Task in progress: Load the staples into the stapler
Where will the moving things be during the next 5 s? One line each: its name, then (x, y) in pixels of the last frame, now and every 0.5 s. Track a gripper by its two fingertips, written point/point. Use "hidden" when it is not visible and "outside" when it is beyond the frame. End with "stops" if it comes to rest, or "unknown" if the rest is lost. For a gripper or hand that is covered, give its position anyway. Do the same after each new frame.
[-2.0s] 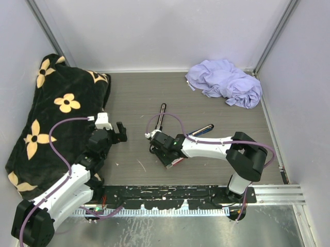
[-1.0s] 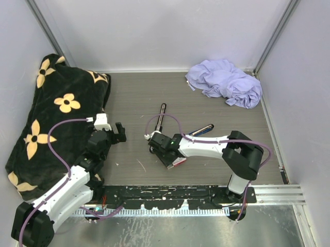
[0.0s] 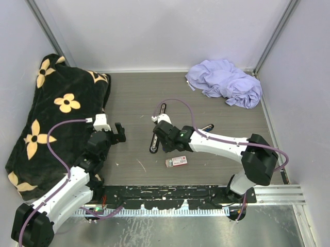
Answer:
robot's right gripper: (166, 146)/(170, 144) (171, 141)/(175, 139) (171, 140)/(175, 138) (172, 141)/(175, 139) (172, 142)/(176, 140) (172, 142)/(176, 141) (172, 142)/(176, 140) (174, 139)/(177, 137) (178, 140)/(181, 138) stops

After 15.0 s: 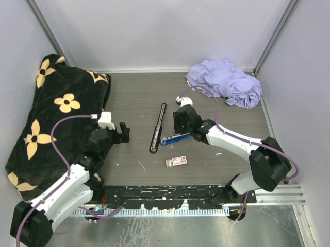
blue stapler: (187, 135) (187, 135) (187, 135) (186, 134) (184, 129) stops
robot's left gripper: (112, 128)/(129, 128) (152, 119)/(166, 125) (165, 132)/(177, 137) (165, 134)/(177, 140) (171, 140)/(181, 146) (177, 141)/(187, 147) (173, 130)/(181, 131) (176, 128)/(184, 128) (178, 130)/(183, 129) stops
robot's right gripper: (175, 127)/(181, 126) (187, 129)/(202, 130) (191, 133)/(205, 137) (190, 130)/(202, 134) (187, 122)/(199, 125) (188, 118)/(200, 120) (191, 114)/(203, 116) (193, 116)/(206, 118) (194, 117)/(207, 118) (194, 118)/(207, 120) (195, 120)/(207, 121)

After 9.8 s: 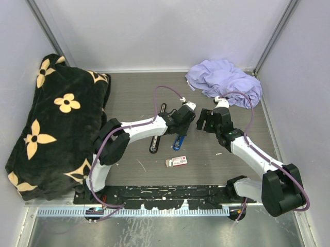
robot's left gripper: (182, 131)/(185, 132) (182, 130)/(187, 133) (179, 123)/(188, 127) (166, 132)/(175, 133) (168, 132)/(175, 133) (167, 133)/(174, 135) (167, 134)/(174, 136) (167, 134)/(174, 136) (166, 135)/(173, 137) (160, 135)/(167, 138) (156, 131)/(163, 134)
robot's right gripper: (198, 122)/(211, 124) (198, 122)/(211, 124) (197, 123)/(211, 125) (185, 134)/(192, 138) (182, 131)/(187, 135) (182, 131)/(185, 134) (181, 131)/(184, 133) (182, 131)/(183, 133) (184, 126)/(186, 127) (181, 128)/(183, 130) (177, 133)/(180, 134)

